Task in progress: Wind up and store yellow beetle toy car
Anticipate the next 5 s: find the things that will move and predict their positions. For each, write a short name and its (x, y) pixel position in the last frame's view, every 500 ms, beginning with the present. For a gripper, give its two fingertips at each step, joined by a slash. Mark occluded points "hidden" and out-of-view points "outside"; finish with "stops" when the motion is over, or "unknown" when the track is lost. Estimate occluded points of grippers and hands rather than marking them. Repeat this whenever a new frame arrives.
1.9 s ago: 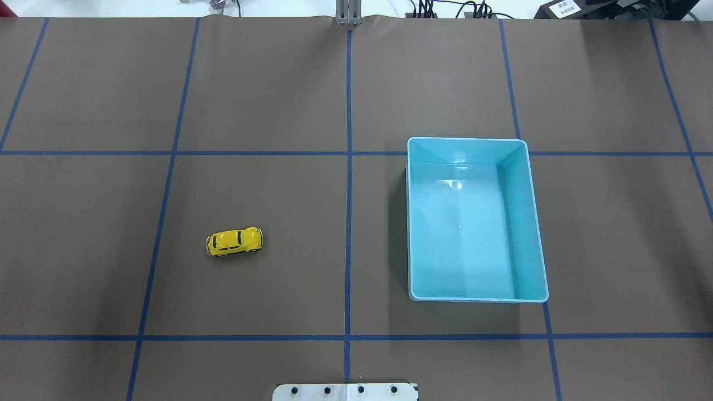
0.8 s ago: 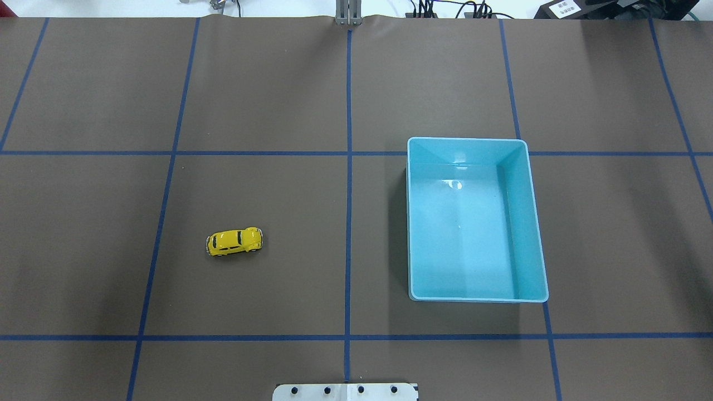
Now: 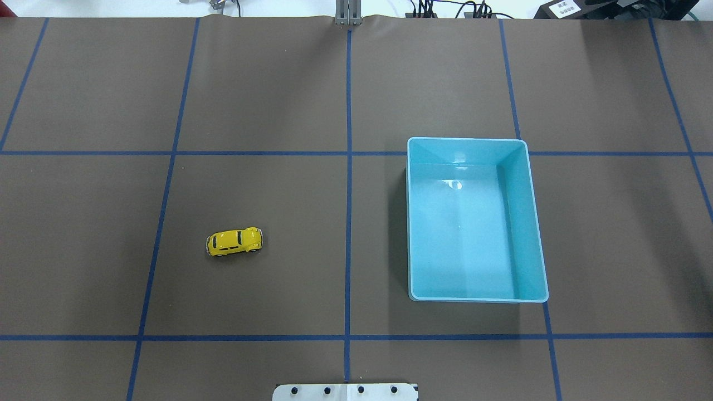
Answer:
robot's left gripper: outside (61, 140)/(95, 165) (138, 155)/(162, 191) (193, 182)/(203, 224) (234, 218)/(232, 262) (249, 220)/(242, 262) (247, 216)/(244, 255) (248, 218)/(250, 255) (248, 220)/(250, 260) (251, 221)/(253, 257) (252, 229)/(253, 251)

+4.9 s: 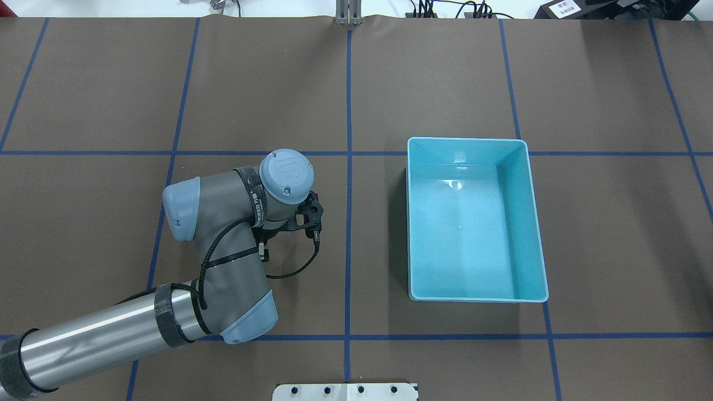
yellow beetle toy car: hidden hidden (202, 183) (192, 180) (182, 177) (177, 175) (179, 177) (182, 178) (181, 179) (177, 180) (167, 183)
robot's left gripper: (252, 229)/(253, 252) (242, 208)/(243, 230) (214, 171)/(214, 193) (194, 172)/(191, 193) (194, 168)/(190, 188) (194, 165)/(190, 186) (196, 167)/(192, 187) (198, 169)/(194, 189) (198, 169)/(194, 189) (194, 170)/(190, 190) (184, 172)/(181, 192)

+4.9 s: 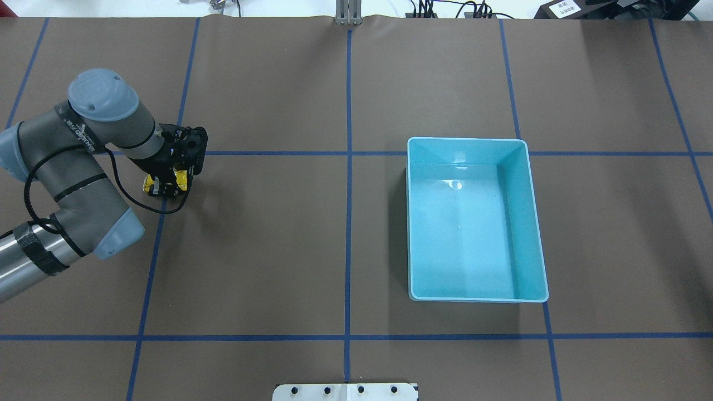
yellow beetle toy car: (168, 183) (159, 185) (150, 187) (143, 190) (137, 192) (130, 195) (126, 197) (121, 200) (117, 201) (115, 202) (130, 202)
robot's left gripper: (186, 172)/(182, 192) (176, 173)/(171, 192) (169, 176)/(165, 195) (163, 179)/(158, 199) (157, 182)/(152, 201) (152, 185)/(147, 205) (148, 187)/(143, 207) (144, 189)/(139, 209) (139, 192)/(134, 212) (137, 193)/(132, 213) (137, 188)/(130, 217)

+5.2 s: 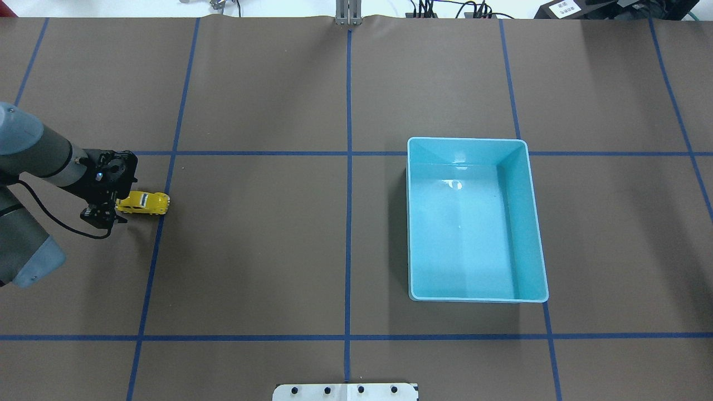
yellow beetle toy car: (143, 203) (284, 212) (360, 221) (374, 223) stops
robot's left gripper: (137, 184)/(128, 219) (137, 183)/(127, 220) (136, 182)/(127, 219) (120, 172)/(116, 209) (71, 144)/(96, 173) (18, 136)/(56, 148) outside outside outside stops
robot's right gripper: outside outside outside outside outside (655, 79)/(705, 61) (496, 144)/(528, 107) (434, 237)/(440, 187) (403, 246)/(401, 198) (381, 245)/(375, 201) (377, 237)/(369, 196)

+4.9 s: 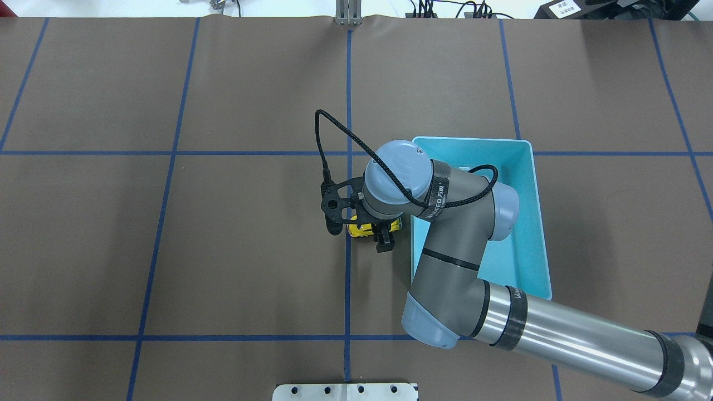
yellow beetle toy car: (374, 223) (374, 223) (374, 222) (374, 221) (374, 220) (370, 218) (390, 206) (430, 184) (468, 180) (471, 206) (465, 215)
robot's right gripper: (377, 238)/(370, 197) (379, 229)/(372, 188) (378, 227)/(370, 188) (375, 233)/(367, 194) (375, 234)/(368, 195) (376, 233)/(371, 202) (346, 219)/(343, 198) (388, 184)/(386, 160) (478, 193)/(472, 171) (473, 215)/(468, 196) (467, 227)/(460, 196)

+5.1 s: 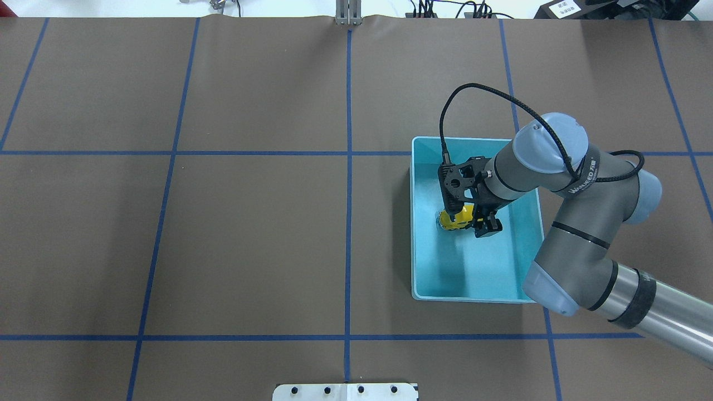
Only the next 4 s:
robot's right gripper: (468, 225)/(461, 192) (502, 180)/(509, 135) (630, 105)/(665, 80) outside outside outside outside outside outside

